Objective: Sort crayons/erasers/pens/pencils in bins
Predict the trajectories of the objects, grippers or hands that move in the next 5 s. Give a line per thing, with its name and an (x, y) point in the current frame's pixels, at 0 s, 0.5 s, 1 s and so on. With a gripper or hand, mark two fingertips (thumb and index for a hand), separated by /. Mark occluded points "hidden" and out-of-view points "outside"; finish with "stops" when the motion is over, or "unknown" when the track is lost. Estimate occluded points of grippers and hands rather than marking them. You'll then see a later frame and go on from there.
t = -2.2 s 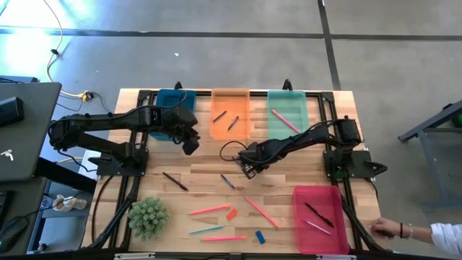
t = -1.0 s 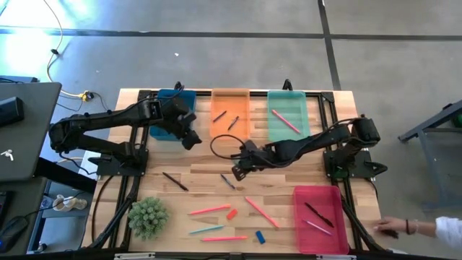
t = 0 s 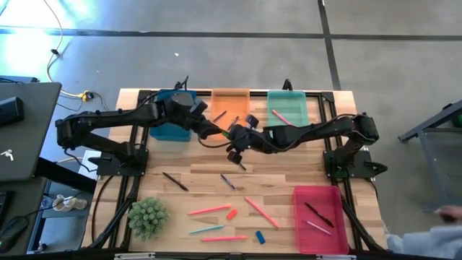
green eraser: (224, 134) (224, 131) hidden hidden hidden hidden (215, 118) hidden hidden hidden hidden
human hand: (440, 216)/(435, 212) outside (424, 193)/(419, 188) (398, 198)/(394, 193) (393, 233)/(389, 228) (392, 228)/(388, 223) (390, 224)/(386, 219) (390, 224)/(385, 219) (391, 227)/(388, 222) (394, 231)/(391, 225) (391, 222)/(387, 216)
robot's left gripper: (218, 128)/(222, 131) (226, 129)/(229, 131) (229, 128)/(230, 129) (229, 128)/(230, 129) (229, 129)/(229, 129) (229, 127)/(229, 127) (217, 115)/(218, 115) (189, 109)/(189, 109) (171, 116)/(172, 116) (174, 125)/(175, 126) (174, 124)/(178, 128)
robot's right gripper: (228, 138)/(229, 135) (229, 132)/(230, 130) (229, 132)/(230, 130) (229, 131)/(230, 129) (230, 131)/(231, 128) (229, 133)/(231, 126) (231, 129)/(234, 121) (231, 129)/(235, 121) (230, 131)/(234, 123) (229, 131)/(234, 125) (232, 141)/(237, 135)

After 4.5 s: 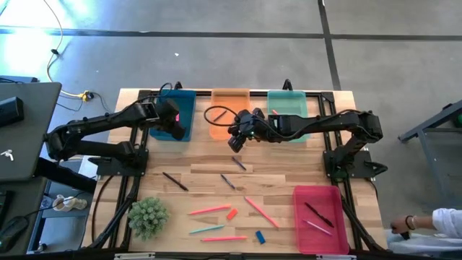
human hand: (394, 231)/(391, 225) (391, 222)/(387, 216) (389, 228)/(386, 222) (387, 231)/(383, 225) (435, 209)/(432, 202) outside outside outside outside (427, 248)/(422, 252) outside
robot's left gripper: (174, 125)/(175, 126) (174, 124)/(178, 128) (176, 113)/(181, 118) (176, 117)/(180, 121) (177, 124)/(181, 129) (178, 124)/(181, 129) (178, 124)/(181, 129) (178, 124)/(181, 129) (178, 124)/(181, 129) (178, 126)/(181, 131) (178, 118)/(181, 124)
robot's right gripper: (229, 131)/(234, 125) (232, 141)/(237, 135) (231, 142)/(235, 135) (234, 144)/(239, 138) (238, 161)/(244, 156) (240, 166)/(246, 161) (240, 168)/(245, 163) (241, 167)/(245, 164) (243, 166)/(243, 166) (243, 168)/(243, 167) (233, 166)/(233, 166)

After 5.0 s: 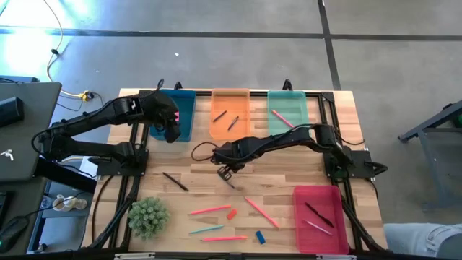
robot's left gripper: (178, 118)/(181, 124) (175, 107)/(178, 113) (175, 106)/(178, 111) (185, 95)/(189, 100) (194, 98)/(198, 102) (193, 111)/(197, 115) (189, 128)/(192, 133) (178, 141)/(179, 147) (170, 148)/(171, 156) (171, 165)/(169, 174) (178, 174)/(175, 184)
robot's right gripper: (233, 166)/(233, 166) (221, 152)/(221, 152) (225, 128)/(225, 128) (233, 114)/(233, 114) (235, 121)/(235, 121) (234, 119)/(235, 119) (235, 124)/(235, 123) (233, 125)/(237, 122) (231, 128)/(236, 124) (233, 144)/(238, 139) (236, 148)/(240, 143)

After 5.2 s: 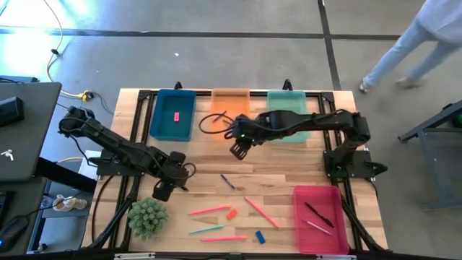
black pen: (175, 181) hidden hidden hidden hidden hidden (220, 172) (228, 166) (235, 160) stops
robot's left gripper: (180, 177)/(176, 187) (185, 185)/(181, 194) (186, 186)/(182, 194) (185, 188)/(184, 191) (186, 189)/(185, 190) (206, 183)/(206, 184) (227, 167)/(227, 168) (235, 159)/(235, 159) (234, 153)/(234, 154) stops
robot's right gripper: (238, 143)/(242, 138) (246, 139)/(251, 133) (246, 139)/(251, 133) (250, 140)/(254, 135) (260, 142)/(264, 136) (264, 163)/(266, 155) (264, 172)/(266, 164) (259, 170)/(261, 163) (243, 163)/(248, 151) (232, 165)/(236, 153) (233, 158)/(234, 158)

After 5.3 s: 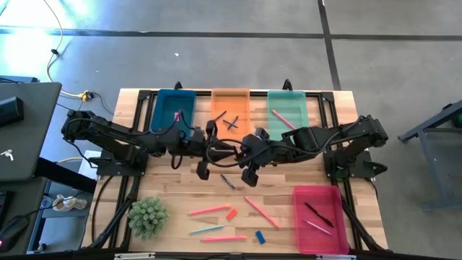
black pen: (237, 157) (251, 157) (263, 177) hidden hidden hidden hidden hidden (318, 216) hidden hidden
robot's left gripper: (235, 149)/(235, 153) (236, 147)/(236, 158) (235, 148)/(235, 158) (235, 147)/(235, 156) (235, 147)/(235, 156) (231, 150)/(231, 159) (223, 163)/(223, 171) (216, 184)/(216, 192) (211, 201)/(211, 209) (215, 206)/(214, 214) (226, 195)/(226, 204)
robot's right gripper: (236, 158)/(236, 158) (255, 162)/(255, 161) (273, 168)/(273, 167) (288, 182)/(288, 181) (300, 192)/(301, 191) (312, 200)/(312, 200) (317, 213)/(318, 213) (318, 219)/(319, 219) (321, 226)/(323, 223) (310, 220)/(314, 215) (310, 194)/(315, 190)

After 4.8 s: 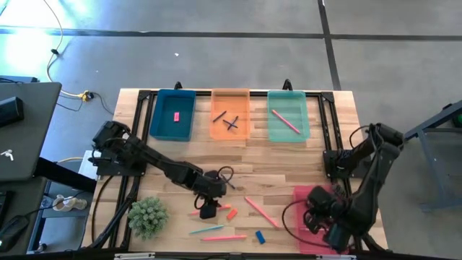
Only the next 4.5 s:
coral pink pencil: (209, 209) (209, 209) (209, 209) (209, 209) (209, 209) (209, 209) (210, 207) (211, 205) (216, 200) (239, 188)
robot's left gripper: (221, 199)/(221, 207) (231, 189)/(231, 197) (229, 193)/(230, 202) (227, 199)/(228, 208) (226, 202)/(227, 211) (225, 200)/(226, 207) (225, 200)/(226, 203) (226, 203)/(226, 203) (233, 196)/(233, 197) (254, 184)/(254, 185)
robot's right gripper: (309, 205)/(313, 200) (308, 185)/(313, 181) (303, 177)/(307, 172) (300, 171)/(304, 166) (299, 169)/(303, 164) (299, 169)/(303, 164) (298, 168)/(302, 162) (298, 169)/(303, 164) (300, 175)/(304, 170) (299, 186)/(302, 180)

